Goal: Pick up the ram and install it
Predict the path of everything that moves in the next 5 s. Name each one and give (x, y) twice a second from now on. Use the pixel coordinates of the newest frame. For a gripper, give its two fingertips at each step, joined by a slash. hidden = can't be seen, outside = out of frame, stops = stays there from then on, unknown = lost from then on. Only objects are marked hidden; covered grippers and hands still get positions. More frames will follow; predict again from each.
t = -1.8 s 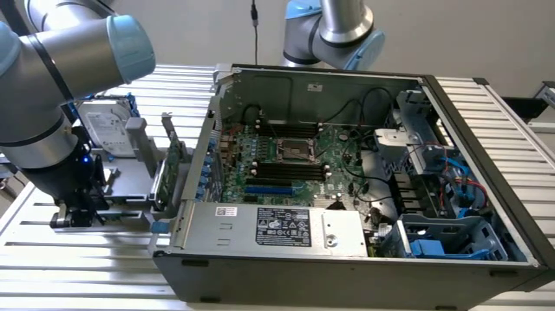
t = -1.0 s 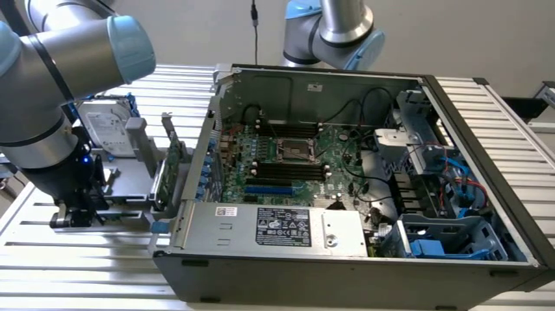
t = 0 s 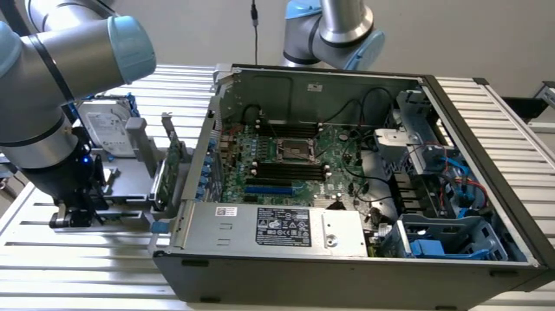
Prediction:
green RAM stick: (100, 217) (100, 217) (100, 217) (100, 217) (99, 216) (99, 216) (99, 216) (98, 215) (95, 213) (91, 209) (85, 204)
gripper: (101, 211)/(96, 226) (101, 211)/(96, 226) (100, 214)/(97, 224) (100, 214)/(97, 223) (99, 217)/(98, 220) (99, 218)/(98, 220) (99, 217)/(98, 220) (100, 217)/(99, 219) (98, 215)/(97, 217) (96, 212)/(95, 214) (92, 206)/(91, 209)

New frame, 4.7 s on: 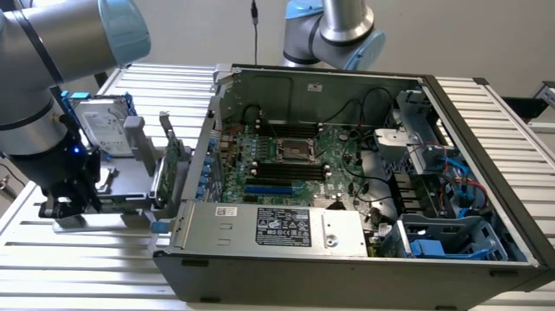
green RAM stick: (89, 207) (83, 201) (76, 195) (70, 189) (67, 180) (65, 170) (64, 161) (69, 152) (78, 144) (90, 138) (107, 136)
gripper: (94, 210)/(93, 212) (90, 204)/(89, 206) (86, 198)/(85, 200) (80, 189)/(78, 192) (73, 180)/(72, 182) (67, 170)/(65, 172) (64, 159)/(62, 162) (68, 149)/(67, 151) (79, 141)/(77, 143) (93, 135)/(92, 138) (111, 134)/(109, 137)

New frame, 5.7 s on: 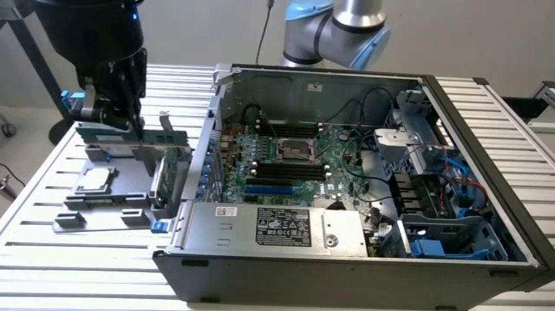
green RAM stick: (133, 136) (151, 136) (169, 136) (187, 136) (206, 135) (223, 135) (241, 134) (252, 131) (263, 128) (274, 125) (281, 123)
gripper: (136, 134)/(135, 136) (154, 134)/(153, 136) (172, 134)/(171, 136) (190, 134)/(189, 136) (208, 133)/(208, 135) (226, 132)/(226, 134) (243, 132)/(243, 134) (261, 131)/(261, 133) (271, 129)/(271, 131) (276, 125)/(276, 127) (281, 122)/(281, 124)

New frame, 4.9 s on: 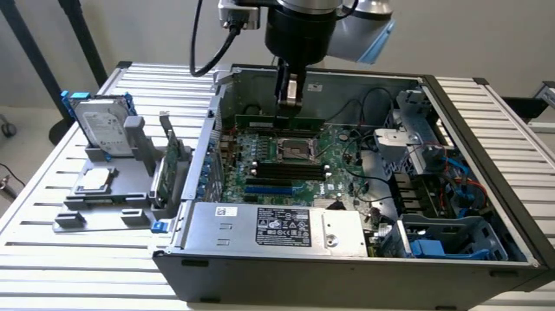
green RAM stick: (279, 123) (286, 123) (291, 124) (297, 126) (299, 126) (299, 126) (299, 127) stops
gripper: (280, 123)/(280, 124) (286, 123)/(286, 125) (292, 124)/(292, 126) (297, 126)/(297, 128) stops

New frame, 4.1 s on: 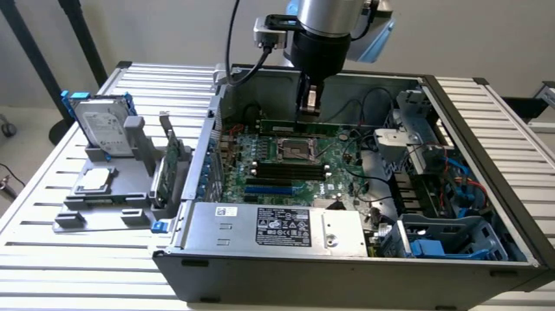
green RAM stick: (299, 128) (299, 130) (298, 131) (298, 133) (298, 135) (297, 140) (296, 144) (296, 149) (295, 152) (295, 156) (294, 159)
gripper: (299, 128)/(299, 130) (299, 128)/(299, 130) (299, 128)/(299, 130) (299, 129)/(299, 130) (299, 134)/(299, 135) (297, 140)/(297, 141) (296, 145)/(296, 146) (295, 149)/(295, 150) (295, 152)/(295, 154) (295, 156)/(294, 157) (295, 159)/(294, 160)

